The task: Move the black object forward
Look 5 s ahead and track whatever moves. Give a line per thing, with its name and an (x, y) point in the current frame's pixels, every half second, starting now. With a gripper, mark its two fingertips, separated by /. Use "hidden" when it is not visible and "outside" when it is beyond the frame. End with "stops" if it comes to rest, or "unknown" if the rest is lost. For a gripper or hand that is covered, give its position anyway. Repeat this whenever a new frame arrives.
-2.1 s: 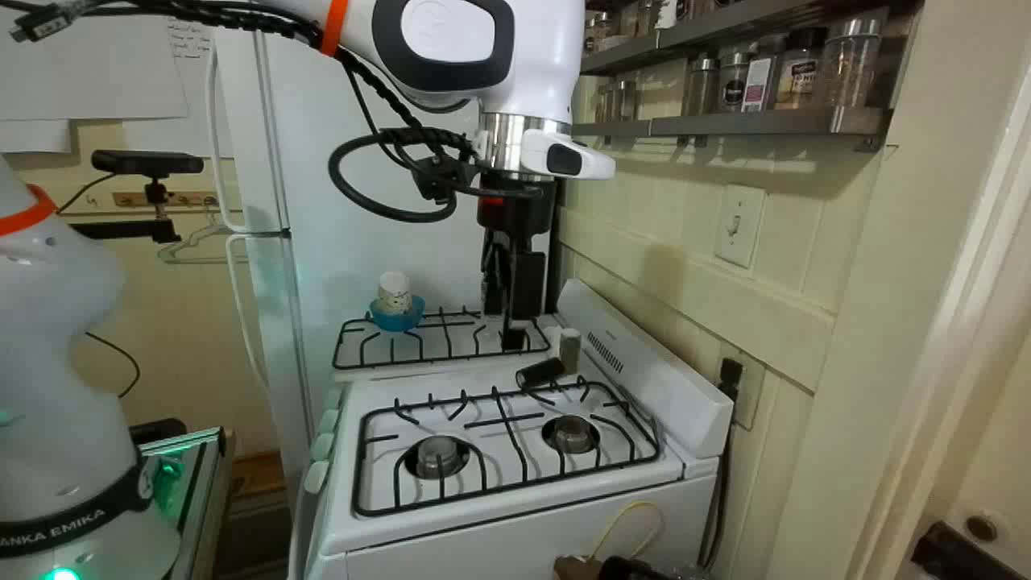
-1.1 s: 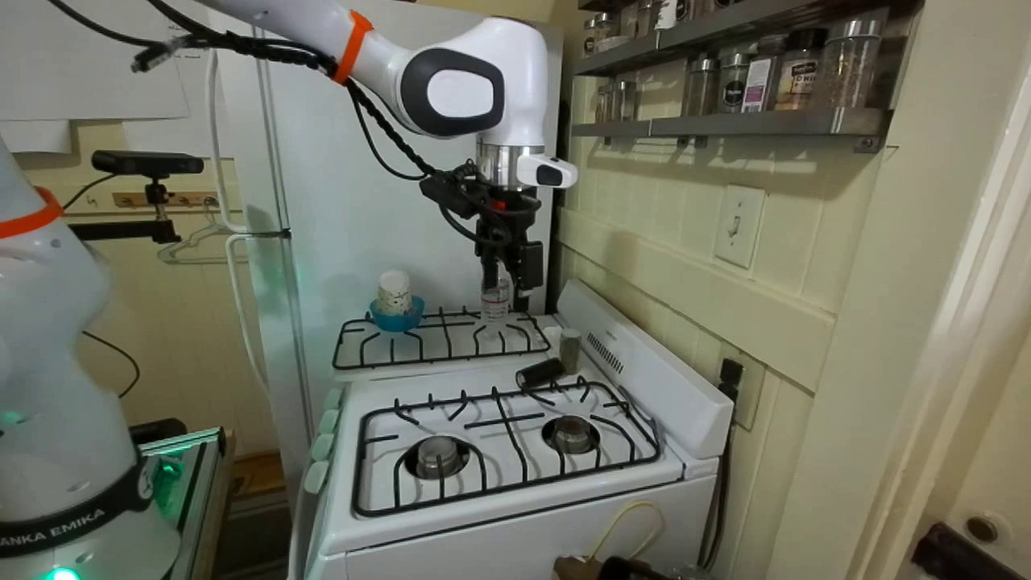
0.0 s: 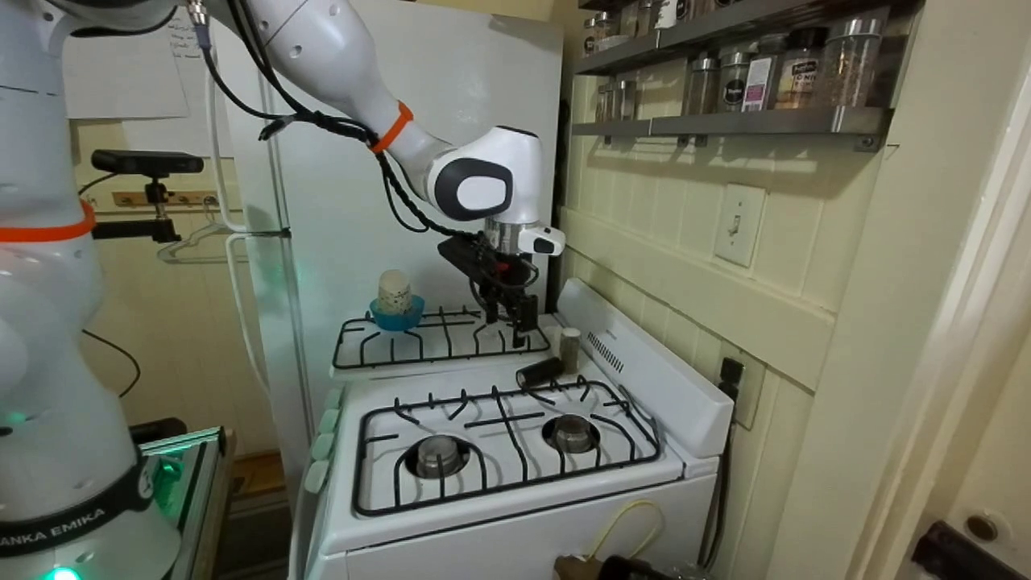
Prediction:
gripper: (517, 347)/(492, 326) (525, 368)/(504, 344) (531, 377)/(511, 353) (532, 383)/(512, 359) (529, 382)/(511, 360) (522, 380)/(513, 367) (516, 373)/(513, 369) (511, 349)/(504, 331) (504, 358)/(506, 337) (504, 356)/(517, 336) (500, 360)/(527, 344)

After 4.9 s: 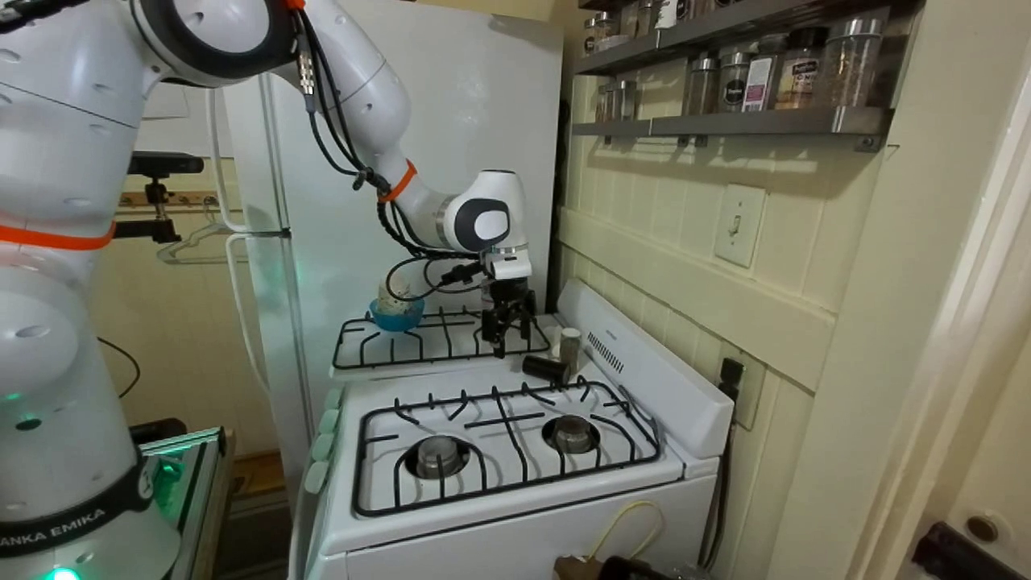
black cylindrical bottle: (544, 369) (544, 369) (544, 369) (544, 369) (544, 369) (545, 369) (546, 369) (545, 359) (536, 328) (508, 313) (485, 324)
gripper: (501, 357)/(525, 340) (509, 365)/(534, 349) (515, 370)/(533, 352) (521, 372)/(533, 359) (525, 371)/(533, 361) (521, 370)/(537, 353) (526, 376)/(541, 360) (529, 372)/(537, 364) (519, 332)/(525, 322) (486, 312)/(492, 300) (463, 321)/(472, 311)

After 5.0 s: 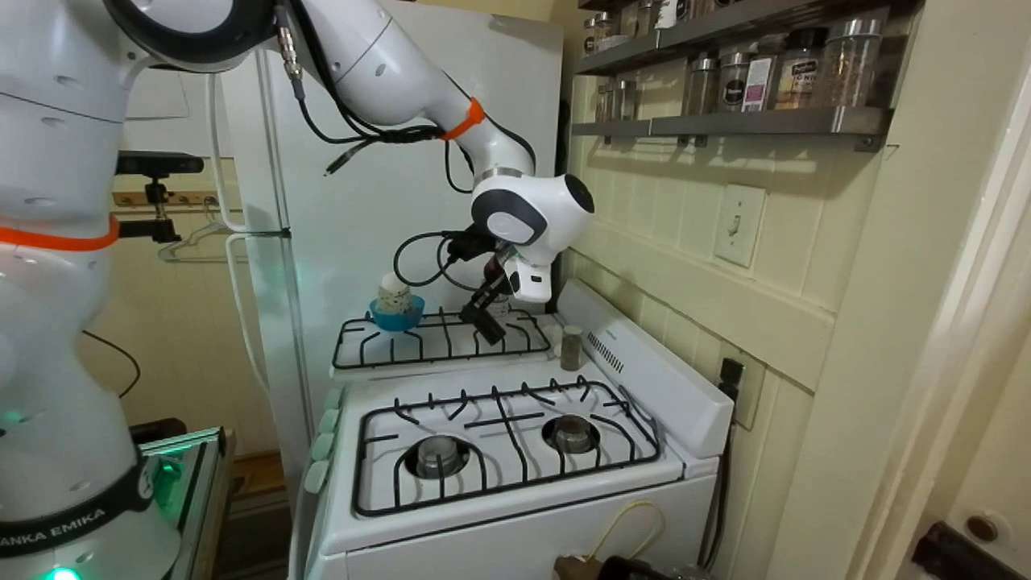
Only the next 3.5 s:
black cylindrical bottle: (485, 324) (473, 341) (462, 354) (457, 360) stops
gripper: (463, 321)/(472, 311) (451, 336)/(462, 327) (441, 349)/(452, 340) (435, 351)/(447, 343) (435, 356)/(451, 346) (440, 367)/(466, 348) (453, 344)/(473, 324) (460, 333)/(472, 314)

